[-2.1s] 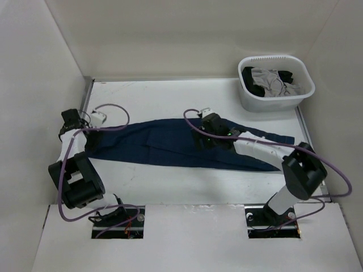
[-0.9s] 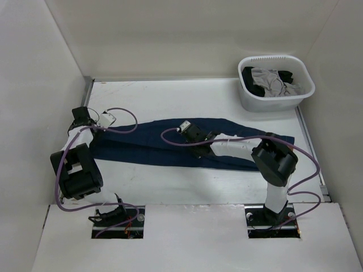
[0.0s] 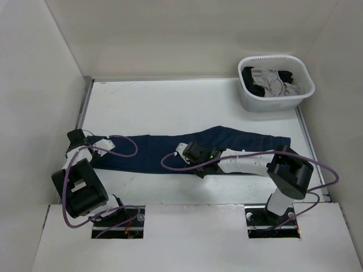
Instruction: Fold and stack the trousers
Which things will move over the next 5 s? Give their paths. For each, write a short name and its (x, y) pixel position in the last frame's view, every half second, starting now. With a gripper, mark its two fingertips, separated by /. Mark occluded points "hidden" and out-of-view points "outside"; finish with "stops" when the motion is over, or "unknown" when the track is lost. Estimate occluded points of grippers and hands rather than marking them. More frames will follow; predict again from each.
dark blue denim trousers: (195, 153) (195, 153) (195, 153) (192, 148) (189, 147) (173, 150) (160, 152) (158, 152) (158, 152) (161, 154) (216, 142)
robot's left gripper: (83, 161)/(85, 163) (61, 143)/(70, 154) (83, 146)/(91, 157) (79, 144)/(86, 154) (80, 142)/(88, 153) (69, 144)/(79, 154) (69, 144)/(78, 152) (69, 144)/(78, 151) (73, 125)/(84, 135) (108, 119)/(118, 130) (107, 124)/(117, 135)
robot's right gripper: (197, 173)/(201, 167) (226, 144)/(243, 147) (279, 158)/(281, 178) (284, 163)/(284, 163) (285, 138)/(285, 138) (226, 119)/(226, 119) (160, 143)/(160, 143) (145, 160)/(159, 149) (200, 131)/(216, 135) (209, 155)/(209, 155) (251, 123)/(251, 123)

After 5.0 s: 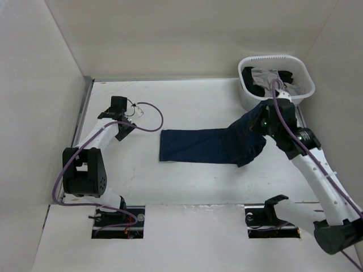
dark blue denim trousers: (218, 142) (195, 143) (182, 143) (181, 143) (181, 143) (180, 149) (176, 160) (176, 159) (176, 152) (178, 137) (178, 137)
robot's left gripper: (107, 125)/(117, 135) (98, 129)/(109, 138) (96, 134)/(107, 143) (122, 126)/(132, 137) (146, 152)/(155, 156) (150, 155)/(151, 155) (132, 171)/(140, 172) (135, 147)/(143, 148) (148, 138)/(150, 138) (138, 127)/(146, 127) (72, 110)/(87, 107)
robot's right gripper: (249, 122)/(249, 122) (175, 125)/(175, 125) (151, 141)/(159, 139) (186, 139)/(198, 138) (212, 150)/(223, 154) (208, 170)/(208, 170) (207, 173)/(219, 180) (206, 156)/(218, 163) (204, 147)/(204, 148) (208, 126)/(220, 134) (244, 127)/(263, 133)

